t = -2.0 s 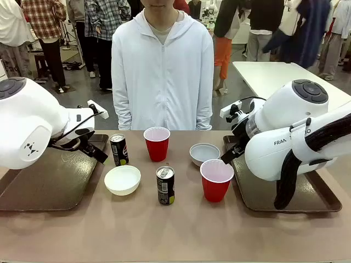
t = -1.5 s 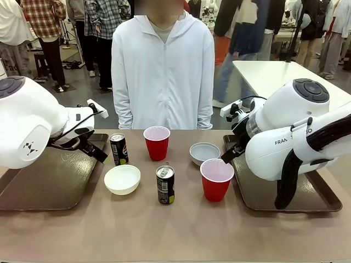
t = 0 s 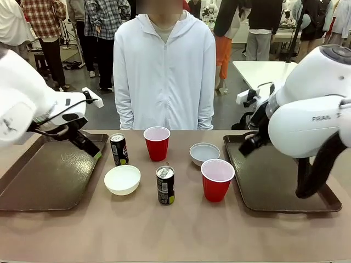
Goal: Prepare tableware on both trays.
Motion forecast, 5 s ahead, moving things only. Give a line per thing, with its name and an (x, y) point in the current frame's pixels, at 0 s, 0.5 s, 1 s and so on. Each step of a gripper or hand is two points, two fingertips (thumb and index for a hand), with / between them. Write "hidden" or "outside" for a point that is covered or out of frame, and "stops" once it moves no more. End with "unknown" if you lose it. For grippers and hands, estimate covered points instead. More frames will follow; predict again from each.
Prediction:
red plastic cup: (157, 144) (157, 144) (157, 144) (157, 144) (157, 144) (157, 144) (157, 144) (157, 144) (157, 144) (158, 132) (159, 117)
hand on the right: outside outside outside outside outside outside outside outside (179, 117)/(181, 124) (174, 114)/(171, 125) (169, 110)/(158, 127)
robot's left gripper: (97, 158)/(80, 145) (62, 177)/(47, 159) (62, 177)/(46, 162) (46, 151)/(35, 153) outside outside outside outside outside outside outside
robot's right gripper: (262, 146)/(243, 158) (283, 184)/(266, 205) (283, 183)/(265, 203) (301, 166)/(289, 168) outside outside stops

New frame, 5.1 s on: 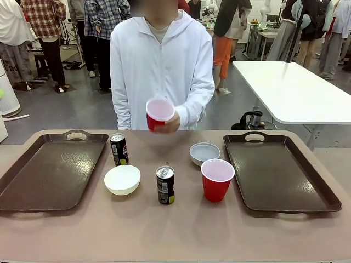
red plastic cup: (160, 115) (163, 61) (175, 76) (215, 100) (255, 123) (279, 137) stops
white bowl: (122, 180) (122, 180) (122, 180) (122, 180) (122, 180) (122, 180) (122, 180) (122, 180) (123, 181) (118, 171) (105, 152)
hand on the right: (168, 110)/(155, 127) (177, 65)/(158, 77) (189, 75)/(179, 84) (220, 89)/(217, 95) (250, 102)/(255, 105) (269, 110)/(278, 111) outside outside outside outside outside
robot's left gripper: outside (66, 133)/(39, 130) (95, 151)/(69, 146) (112, 155)/(86, 154) (111, 155)/(84, 153) (115, 176)/(90, 173) (114, 182)/(109, 181) (115, 186)/(106, 185) (110, 182)/(109, 182) (109, 173)/(107, 173) (95, 155)/(93, 155)

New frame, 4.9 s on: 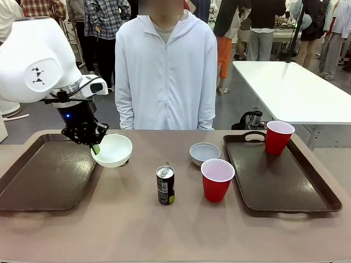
black Pepsi can: (119, 150) (119, 150) (119, 150) (117, 148) (98, 141) (70, 144) (65, 146) stops
white bowl: (111, 151) (78, 159) (39, 153) (37, 164) (38, 172) (45, 174) (46, 175) (51, 178) (54, 180) (56, 181) (57, 182)
hand on the left: outside (145, 128)/(140, 131) (134, 115)/(131, 121) (127, 132)/(116, 139) (105, 136)/(88, 143) (78, 138)/(60, 145) (62, 120)/(56, 125) outside outside outside outside
robot's left gripper: (98, 153)/(97, 153) (65, 162)/(64, 162) (22, 157)/(20, 157) (15, 166)/(13, 166) (24, 177)/(22, 178) (30, 180)/(29, 180) (30, 177)/(29, 177) (35, 179)/(34, 179) (49, 185)/(36, 186) (51, 174)/(26, 175) (44, 168)/(16, 169)

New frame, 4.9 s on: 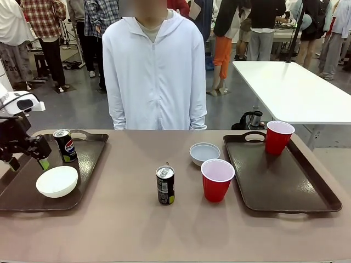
black Pepsi can: (166, 185) (166, 185) (166, 185) (166, 185) (166, 185) (166, 185) (166, 185) (166, 185) (166, 185) (166, 184) (159, 107)
hand on the right: outside outside outside outside outside (190, 116)/(192, 121) (186, 124)/(190, 127) (167, 155)/(182, 172) (163, 163)/(175, 182) (163, 164)/(170, 183) (164, 95)/(154, 110)
robot's left gripper: (46, 168)/(17, 169) (43, 168)/(12, 169) (43, 168)/(13, 170) (20, 144)/(1, 159) outside outside stops
robot's right gripper: outside outside outside outside (325, 164)/(310, 158) (307, 149)/(287, 144) (308, 148)/(286, 143) (273, 126)/(248, 124) (253, 130)/(229, 130) (248, 131)/(225, 131) (239, 139)/(217, 141)

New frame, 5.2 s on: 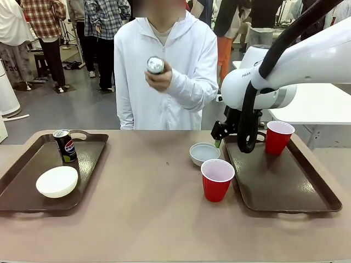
black Pepsi can: (156, 68) (167, 70) (214, 123) (252, 142) stops
hand on the right: (164, 61)/(146, 73) (174, 60)/(157, 71) (216, 110)/(212, 117) (242, 131)/(252, 136) (221, 120)/(230, 123) outside outside outside outside outside outside
robot's right gripper: (238, 144)/(217, 146) (261, 149)/(237, 156) (263, 159)/(240, 164) (260, 154)/(237, 158) (256, 151)/(234, 154) (242, 146)/(220, 150) (238, 144)/(218, 149) (235, 144)/(215, 149) (223, 153)/(209, 156) (217, 155)/(213, 156) (216, 152)/(214, 153)

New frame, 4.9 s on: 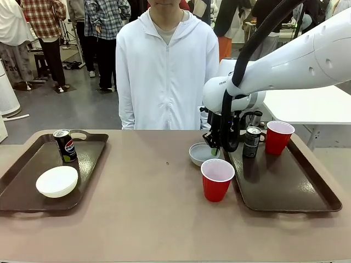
red plastic cup: (217, 180) (217, 180) (218, 180) (219, 179) (219, 179) (218, 180) (209, 170) (182, 123) (144, 69) (105, 113) (86, 138)
grey bowl: (204, 155) (211, 143) (223, 146) (236, 152) (249, 159) (262, 163) (281, 168) (278, 171) (263, 173) stops
hand on the left: outside outside outside outside (154, 125)/(152, 134) (190, 150)/(184, 164) (207, 152)/(197, 175) (177, 114)/(176, 133) (134, 71)/(144, 82) (111, 104)/(94, 117) (99, 135)/(74, 131)
robot's right gripper: (217, 154)/(213, 155) (222, 140)/(221, 140) (244, 145)/(243, 145) (263, 160)/(262, 161) (264, 160)/(263, 160) (269, 162)/(268, 162) (298, 170)/(297, 170) (290, 173)/(289, 173) (285, 169)/(266, 169) (289, 165)/(271, 166) (312, 151)/(286, 152)

